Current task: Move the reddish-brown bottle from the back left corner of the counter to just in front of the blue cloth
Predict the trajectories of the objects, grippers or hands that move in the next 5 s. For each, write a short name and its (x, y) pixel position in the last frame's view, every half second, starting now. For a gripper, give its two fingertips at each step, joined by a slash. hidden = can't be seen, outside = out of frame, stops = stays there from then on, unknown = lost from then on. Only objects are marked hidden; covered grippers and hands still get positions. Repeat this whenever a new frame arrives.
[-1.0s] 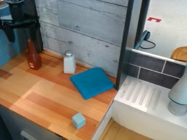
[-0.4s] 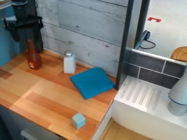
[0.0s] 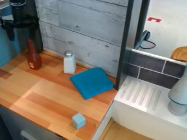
reddish-brown bottle: (34, 57) (34, 57) (34, 57) (34, 57) (37, 56) (36, 50) (41, 42) (58, 49) (76, 64) (94, 79) (97, 86)
black robot gripper: (11, 40)/(32, 39) (14, 43)/(34, 42) (18, 43)/(37, 42) (23, 46)/(42, 45) (30, 48)/(40, 47) (28, 41)/(38, 40) (32, 32)/(43, 31) (50, 38)/(60, 38) (69, 53)/(79, 53) (88, 67)/(98, 69) (92, 74)/(102, 76)

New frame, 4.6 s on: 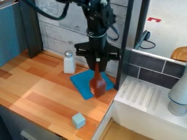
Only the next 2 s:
reddish-brown bottle: (98, 82) (97, 87) (96, 93) (95, 95) (95, 95)
black robot gripper: (92, 70)/(102, 72) (92, 76)/(102, 77) (91, 81)/(101, 83) (88, 82)/(102, 85) (84, 81)/(104, 86)

